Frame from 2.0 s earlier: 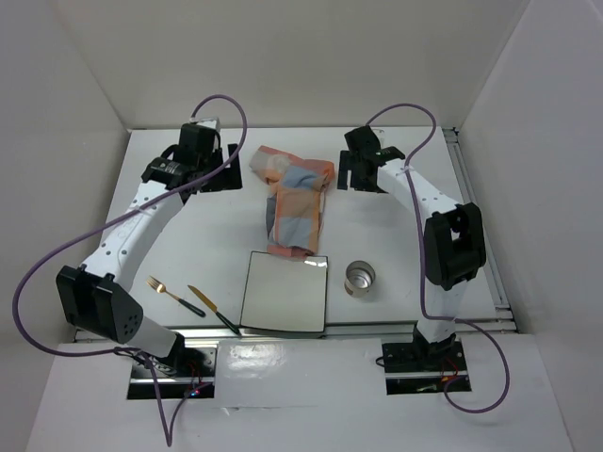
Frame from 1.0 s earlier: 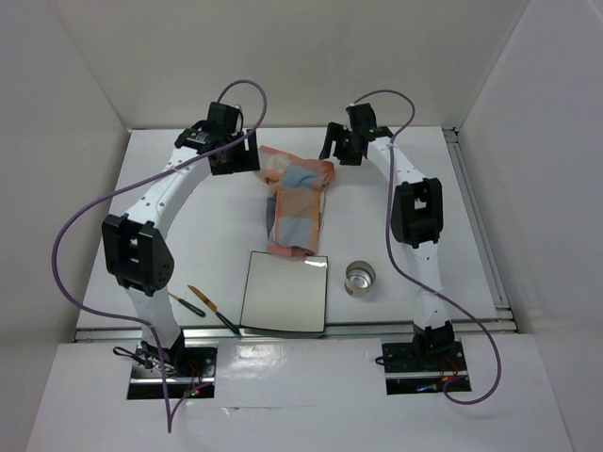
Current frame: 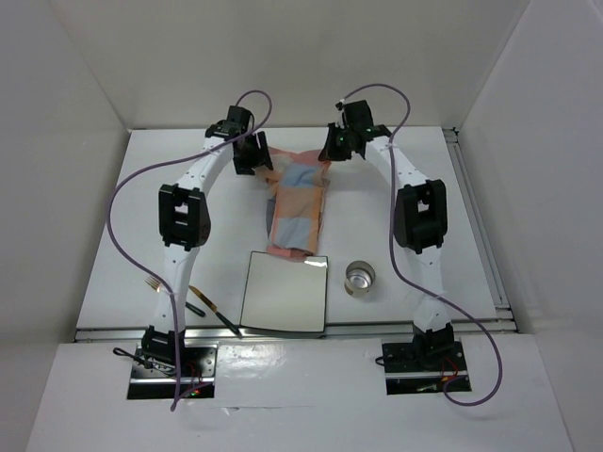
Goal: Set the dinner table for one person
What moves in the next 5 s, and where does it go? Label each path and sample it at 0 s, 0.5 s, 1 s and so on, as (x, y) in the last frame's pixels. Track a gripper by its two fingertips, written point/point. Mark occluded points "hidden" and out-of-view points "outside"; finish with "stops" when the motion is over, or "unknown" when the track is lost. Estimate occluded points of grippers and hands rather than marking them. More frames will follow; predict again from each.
checkered cloth placemat: (295, 200) (294, 183) (287, 154) (273, 206) (276, 209) (276, 209) (276, 209) (276, 209) (274, 208) (272, 192) (280, 151)
robot's left gripper: (254, 174)/(272, 168) (264, 157)/(264, 157) (235, 119)/(237, 118) (200, 162)/(203, 159) (240, 181)/(252, 178) (238, 186)/(257, 182) (241, 196)/(255, 194) (245, 194)/(245, 194) (241, 183)/(241, 183) (242, 162)/(242, 162) (214, 116)/(214, 115)
robot's right gripper: (320, 160)/(320, 160) (320, 139)/(320, 139) (331, 110)/(334, 108) (340, 188)/(356, 183) (316, 211)/(334, 208) (323, 219)/(345, 217) (324, 221)/(346, 219) (322, 225)/(347, 222) (313, 252)/(336, 247) (316, 224)/(316, 224) (335, 128)/(335, 128)

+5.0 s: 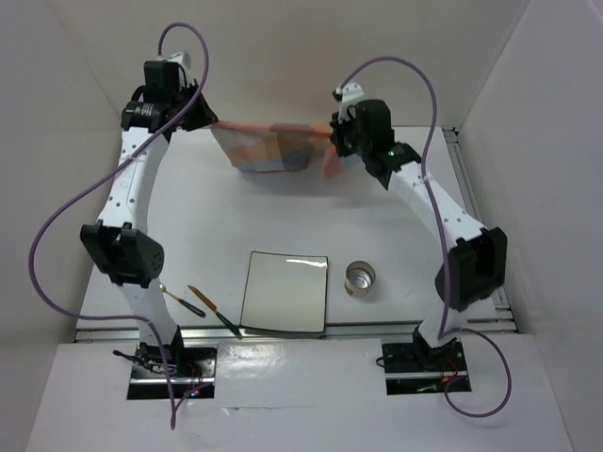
checkered cloth placemat: (281, 147) (292, 197) (292, 198) (292, 198) (293, 178) (293, 164) (292, 156) (286, 163) (286, 142) (284, 153) (284, 200)
robot's left gripper: (214, 118)/(214, 118) (220, 214)/(220, 214) (218, 212)/(218, 212) (219, 212)/(219, 212) (216, 179)/(217, 178) (214, 186)/(214, 186) (182, 116)/(183, 116) (174, 108)/(174, 108) (192, 96)/(192, 96) (194, 151)/(194, 151) (177, 216)/(200, 199)
robot's right gripper: (335, 137)/(336, 137) (347, 220)/(367, 218) (366, 237)/(382, 248) (358, 244)/(365, 253) (371, 180)/(371, 180) (373, 186)/(373, 186) (391, 107)/(391, 107) (390, 103)/(390, 103) (376, 85)/(376, 85) (373, 156)/(373, 156) (372, 206)/(391, 219)

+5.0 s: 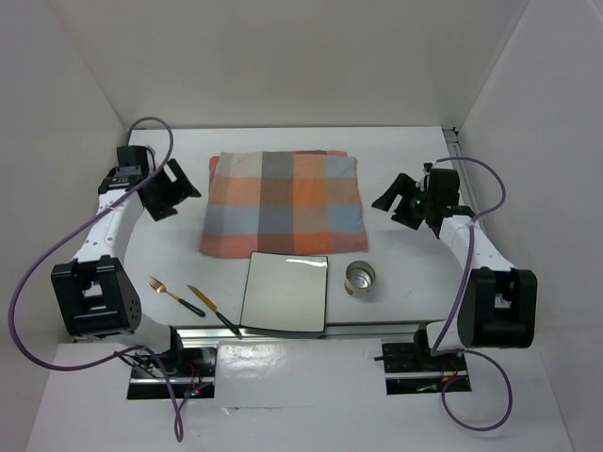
metal cup: (359, 279) (359, 279) (359, 279) (359, 279) (359, 279) (359, 279) (359, 279) (355, 250) (340, 175) (334, 164) (337, 166)
robot's left gripper: (176, 211)/(199, 194) (217, 207)/(217, 207) (218, 230)/(218, 230) (219, 237)/(219, 237) (211, 227)/(228, 221) (197, 192)/(220, 184) (198, 193)/(220, 186) (201, 193)/(222, 186) (206, 192)/(232, 184) (207, 200)/(235, 193) (204, 206)/(233, 199)
robot's right gripper: (374, 204)/(392, 217) (347, 208)/(347, 208) (350, 235)/(350, 235) (356, 239)/(356, 239) (366, 222)/(370, 223) (368, 243)/(392, 254) (366, 272)/(382, 282) (380, 263)/(380, 263) (354, 171)/(355, 171) stops

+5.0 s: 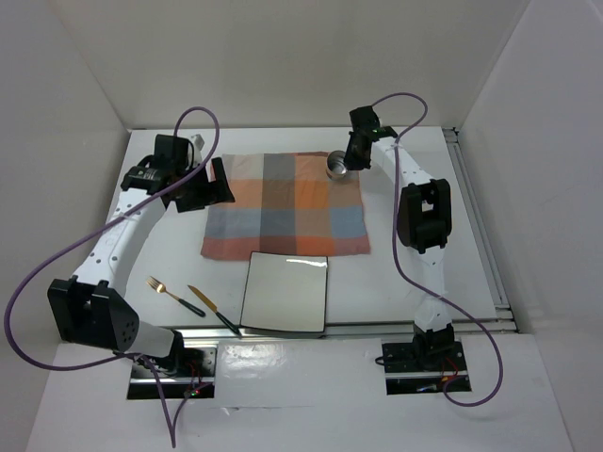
square white plate: (285, 292) (285, 292) (285, 292) (285, 292) (285, 292) (285, 292) (285, 292) (280, 288) (281, 281) (287, 276) (292, 214)
robot's left gripper: (204, 206)/(233, 199) (213, 250)/(241, 245) (211, 244)/(241, 238) (217, 223)/(247, 218) (216, 225)/(247, 220) (214, 223)/(244, 219) (212, 221)/(243, 218) (211, 222)/(242, 219) (209, 221)/(240, 219) (209, 213)/(240, 211) (206, 214)/(238, 212)
robot's right gripper: (350, 168)/(351, 169) (335, 151)/(361, 159) (338, 216)/(360, 220) (326, 295)/(342, 305) (311, 308)/(328, 318) (310, 311)/(323, 323) (310, 317)/(318, 324) (313, 314)/(315, 316) (313, 298)/(315, 299) (319, 284)/(321, 285) (329, 228)/(331, 229)

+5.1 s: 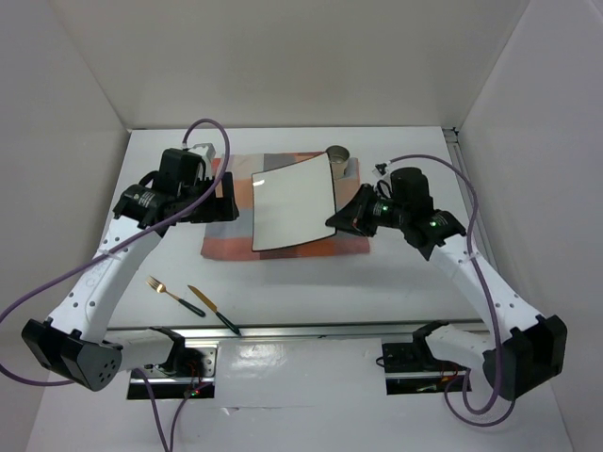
square white plate: (293, 203) (287, 197) (289, 190) (288, 199) stops
robot's left gripper: (206, 214)/(237, 212) (202, 217)/(233, 214) (197, 216)/(228, 213) (196, 218)/(227, 214) (197, 218)/(228, 214) (198, 220)/(228, 216) (196, 220)/(226, 215) (169, 221)/(199, 210) (149, 175)/(181, 160) (144, 177)/(177, 161) (148, 186)/(181, 171)
robot's right gripper: (327, 222)/(328, 223) (321, 206)/(322, 207) (316, 208)/(317, 209) (318, 210)/(319, 211) (318, 217)/(318, 218) (316, 214)/(317, 216) (312, 206)/(324, 219) (310, 197)/(334, 204) (252, 261)/(268, 250) (219, 315)/(231, 298) (219, 321)/(231, 302)

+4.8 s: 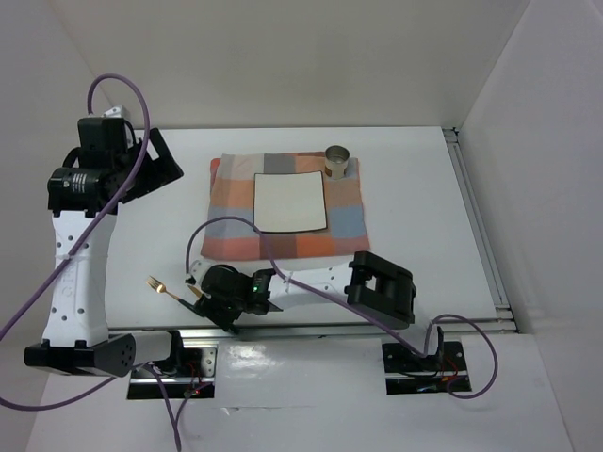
gold knife with dark handle: (214, 310) (211, 309) (236, 277) (309, 227) (345, 217) (341, 210) stops
robot's left gripper: (147, 186)/(180, 170) (149, 188)/(181, 172) (151, 187)/(183, 172) (158, 201)/(189, 186) (168, 235)/(197, 219) (170, 238)/(198, 221) (173, 257)/(200, 239) (173, 279)/(196, 258) (179, 306)/(198, 283) (184, 313)/(199, 293) (192, 306)/(196, 301)
robot's right gripper: (216, 322)/(228, 303) (222, 313)/(223, 311) (240, 297)/(242, 294) (321, 236)/(325, 236) (346, 227)/(349, 227) (341, 219)/(344, 219) (330, 215)/(354, 219) (332, 191)/(360, 196) (333, 192)/(360, 196) (333, 194)/(360, 196) (335, 199)/(362, 201)

